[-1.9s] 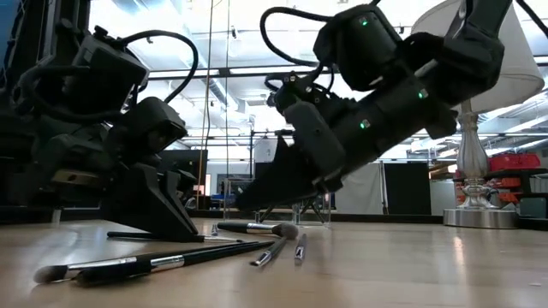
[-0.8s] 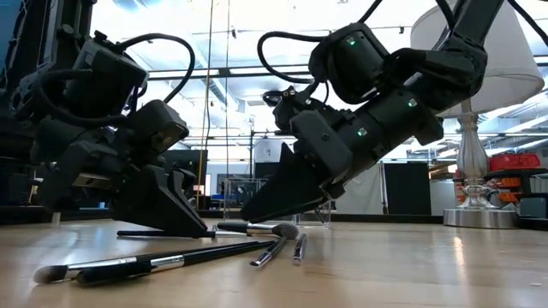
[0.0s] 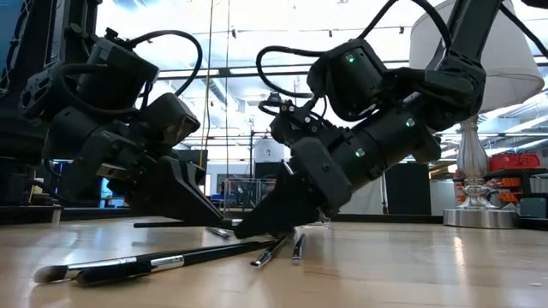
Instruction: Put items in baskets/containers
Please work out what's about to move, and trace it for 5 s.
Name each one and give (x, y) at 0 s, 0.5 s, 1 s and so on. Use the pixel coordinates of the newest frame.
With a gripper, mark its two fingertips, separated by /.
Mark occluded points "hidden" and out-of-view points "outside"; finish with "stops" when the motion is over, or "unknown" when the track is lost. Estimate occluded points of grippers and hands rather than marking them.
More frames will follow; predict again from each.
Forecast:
thin black makeup brush: (200, 223) (215, 213) (230, 203) (249, 166) (277, 128) (277, 140) (269, 160) (261, 166) (256, 166) (251, 181) (249, 188)
left gripper: (218, 224)/(223, 219) (226, 195)/(230, 190) (234, 166)/(237, 161) (234, 129)/(235, 124) (223, 107)/(225, 103) (216, 127)/(218, 122) (203, 151)/(206, 147) (197, 164)/(200, 160) (196, 167)/(199, 163) (196, 167)/(199, 163) (188, 172)/(193, 168)
right gripper: (239, 238)/(233, 229) (245, 222)/(240, 215) (251, 207)/(247, 201) (272, 166)/(269, 162) (300, 125)/(297, 121) (297, 131)/(293, 127) (288, 147)/(283, 144) (279, 150)/(275, 147) (275, 148)/(270, 144) (271, 146)/(264, 140) (268, 132)/(262, 125)

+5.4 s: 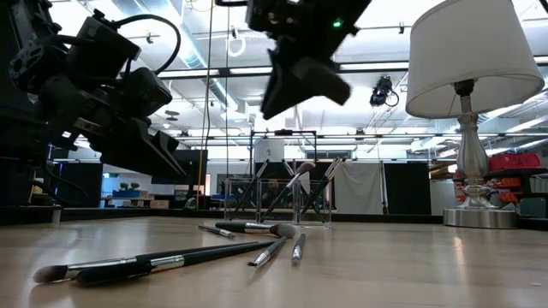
small-tipped black makeup brush: (299, 248) (299, 248) (299, 248) (301, 244) (320, 248) (327, 243) (334, 238) (333, 236) stops
left gripper: (180, 177)/(187, 175) (182, 177)/(188, 174) (182, 177)/(188, 174) (185, 176)/(191, 172) (185, 176)/(191, 172) (185, 176)/(191, 172) (185, 176)/(191, 172) (186, 174)/(192, 170) (190, 171)/(195, 167) (194, 168)/(198, 164) (201, 157)/(204, 153)
right gripper: (266, 119)/(261, 110) (290, 118)/(278, 111) (307, 193)/(286, 181) (305, 240)/(283, 235) (290, 246)/(282, 240) (334, 182)/(326, 175) (378, 118)/(371, 111) (403, 85)/(399, 79) (393, 120)/(388, 115) (369, 188)/(360, 183) (352, 234)/(342, 227)

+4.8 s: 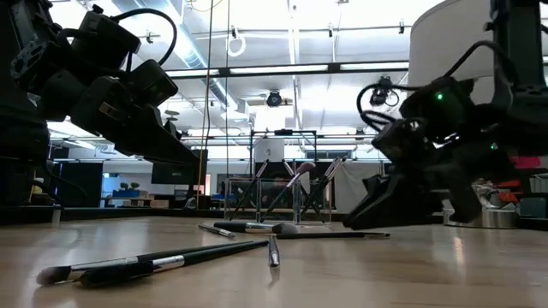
small-tipped black makeup brush: (330, 235) (329, 235) (324, 233) (312, 228) (291, 209) (286, 204) (286, 204) (269, 125) (239, 69) (236, 78) (233, 85)
angled black makeup brush: (274, 252) (274, 252) (274, 252) (274, 252) (278, 252) (287, 254) stops
fluffy powder brush: (255, 228) (249, 227) (240, 225) stops
short eyeshadow brush: (217, 231) (213, 231) (204, 231) (201, 231) stops
left gripper: (197, 166)/(200, 162) (211, 142)/(215, 136) (242, 145)/(248, 139) (280, 181)/(289, 175) (287, 207)/(295, 201) (288, 210)/(295, 205) (289, 209)/(295, 205) (272, 128)/(277, 125) (243, 70)/(246, 66) (240, 78)/(242, 73) (238, 84)/(240, 79)
right gripper: (354, 229)/(343, 223) (349, 237)/(341, 229) (339, 236)/(334, 229) (326, 230)/(321, 224) (306, 210)/(301, 205) (301, 205)/(296, 201) (297, 179)/(290, 172) (303, 80)/(301, 67) (285, 51)/(283, 37) (264, 59)/(259, 44) (247, 66)/(240, 52)

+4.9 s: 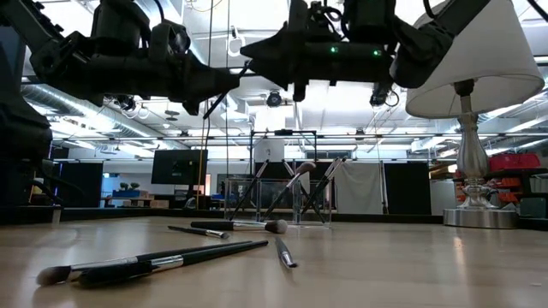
small-tipped black makeup brush: (233, 85) (233, 85) (235, 96) (248, 123) (262, 156) (259, 180) stops
left gripper: (238, 84)/(240, 79) (238, 84)/(240, 79) (236, 96)/(239, 87) (236, 106)/(239, 93) (236, 106)/(239, 93) (231, 117)/(234, 107) (209, 150)/(217, 147) (181, 168)/(194, 167) (167, 177)/(184, 178) stops
right gripper: (247, 66)/(240, 50) (244, 68)/(240, 59) (243, 76)/(240, 69) (253, 102)/(250, 97) (263, 136)/(259, 132) (259, 152)/(254, 146) (255, 127)/(245, 119) (241, 117)/(234, 103) (242, 161)/(230, 149) (257, 192)/(241, 181) (275, 216)/(256, 207)

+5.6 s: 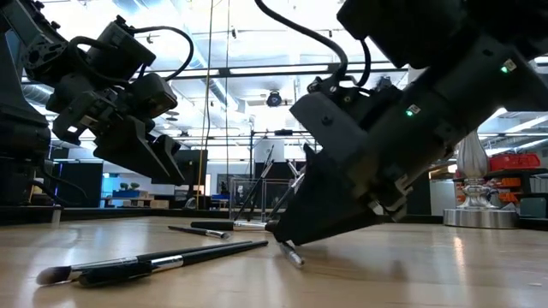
angled black makeup brush: (289, 252) (349, 248) (374, 244) (393, 241) (398, 240) (396, 240) (396, 240) (396, 240) (396, 240) (396, 240) (377, 239)
left gripper: (166, 182)/(183, 184) (166, 182)/(183, 184) (166, 182)/(183, 184) (167, 182)/(183, 184) (174, 182)/(186, 183) (178, 182)/(188, 183) (178, 182)/(188, 183) (181, 182)/(189, 183) (182, 182)/(189, 183) (182, 182)/(189, 183) (190, 163)/(205, 157)
right gripper: (296, 246)/(275, 237) (295, 246)/(288, 240) (310, 203)/(302, 196) (388, 137)/(382, 131) (445, 139)/(437, 132) (446, 185)/(435, 172) (404, 221)/(390, 210) (394, 211)/(382, 199) (408, 217)/(393, 208) (386, 235)/(377, 226) (360, 241)/(354, 232)

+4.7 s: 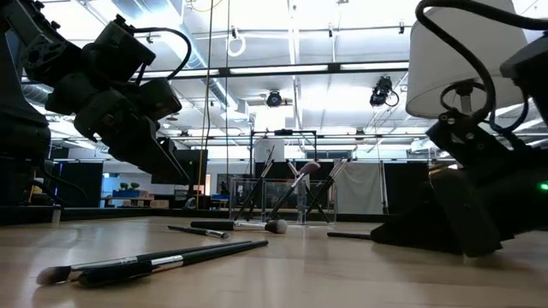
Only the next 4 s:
angled black makeup brush: (396, 240) (364, 238) (291, 223) (256, 203) (256, 196) (256, 197) (257, 186) (256, 127) (255, 69)
left gripper: (182, 182)/(189, 183) (195, 149)/(216, 139) (235, 175)/(253, 170) (238, 212)/(251, 207) (231, 221)/(241, 215) (237, 215)/(245, 209) (243, 199)/(249, 192) (248, 139)/(253, 132) (253, 79)/(256, 72)
right gripper: (377, 242)/(370, 233) (349, 240)/(343, 231) (278, 226)/(273, 220) (244, 206)/(240, 201) (243, 198)/(240, 193) (245, 199)/(241, 194) (247, 188)/(244, 182) (256, 124)/(249, 115) (264, 61)/(255, 47)

